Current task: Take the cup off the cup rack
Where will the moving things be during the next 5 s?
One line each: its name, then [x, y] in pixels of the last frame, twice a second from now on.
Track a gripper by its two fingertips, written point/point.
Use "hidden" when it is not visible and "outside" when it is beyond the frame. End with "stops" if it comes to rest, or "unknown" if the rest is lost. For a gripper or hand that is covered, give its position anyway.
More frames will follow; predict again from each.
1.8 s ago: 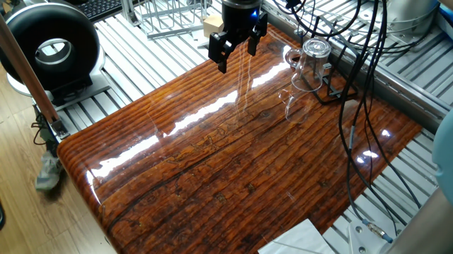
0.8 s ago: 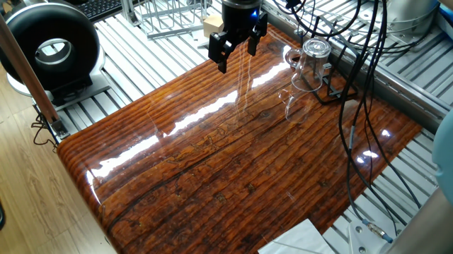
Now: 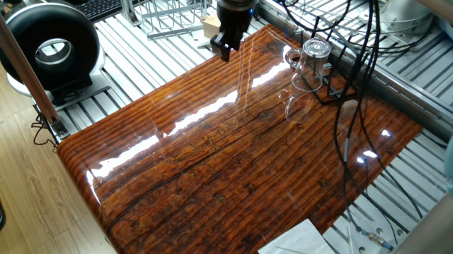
gripper: [227, 59]/[235, 49] [230, 49]/[231, 46] [247, 48]/[248, 45] [274, 58]/[275, 56] [286, 67]/[287, 65] [288, 68]/[289, 65] [289, 66]/[289, 64] [293, 68]/[293, 65] [292, 66]/[292, 64] [296, 57]/[296, 55] [291, 52]/[291, 47]

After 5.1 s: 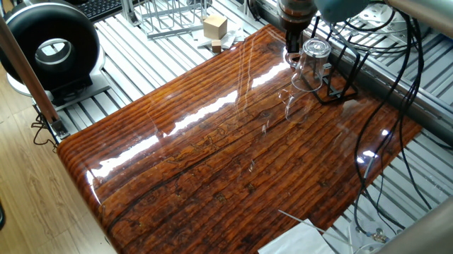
gripper: [290, 51]/[290, 44] [286, 52]/[286, 39] [284, 57]/[282, 41] [282, 67]/[281, 43] [280, 73]/[279, 47] [280, 69]/[280, 50] [288, 59]/[288, 56] [291, 53]/[292, 50] [290, 46]/[290, 41] [288, 50]/[287, 34] [288, 57]/[284, 34]

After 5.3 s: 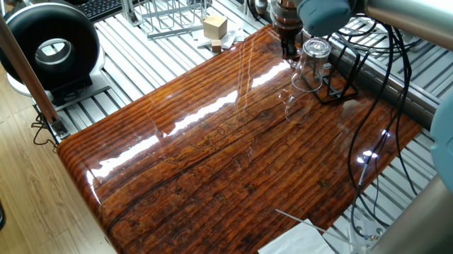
gripper: [287, 59]/[283, 35] [289, 60]/[285, 35] [292, 60]/[288, 36] [293, 62]/[289, 40] [295, 62]/[291, 41] [294, 62]/[290, 42] [294, 62]/[291, 42] [295, 62]/[291, 43] [295, 61]/[292, 45] [295, 60]/[293, 45] [295, 58]/[293, 48]

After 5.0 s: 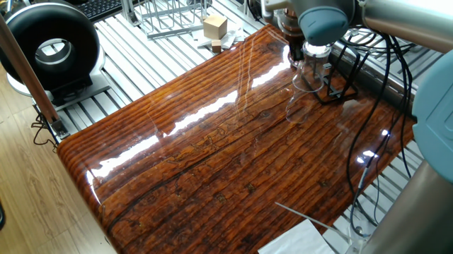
gripper: [295, 58]/[293, 48] [295, 57]/[294, 50] [295, 57]/[294, 50] [296, 57]/[295, 50] [297, 57]/[296, 50] [297, 56]/[297, 49] [299, 49]/[298, 42] [298, 48]/[297, 41] [297, 50]/[296, 43] [295, 53]/[294, 46] [291, 57]/[290, 50]

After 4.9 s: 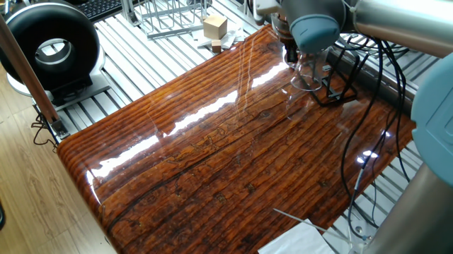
gripper: [291, 57]/[291, 50] [288, 60]/[287, 49] [282, 64]/[281, 49] [281, 66]/[280, 52] [280, 73]/[279, 60] [283, 75]/[282, 63] [288, 74]/[286, 62] [291, 74]/[289, 62] stops

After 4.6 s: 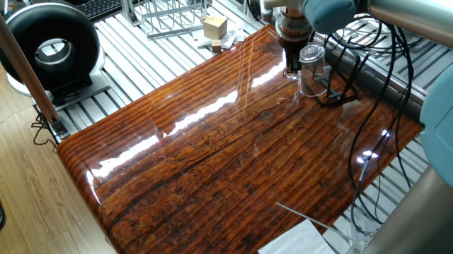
clear glass mug: [311, 71] [312, 68] [314, 65] [320, 57] [323, 52] [320, 50] [320, 48] [321, 48] [318, 51] [315, 52] [313, 51]
gripper: [291, 72]/[290, 65] [292, 71]/[291, 64] [293, 67]/[292, 60] [298, 58]/[297, 51] [302, 53]/[300, 45] [297, 52]/[296, 44] [298, 49]/[296, 42] [300, 49]/[299, 41] [298, 50]/[297, 43] [292, 52]/[291, 45] [291, 52]/[290, 44]

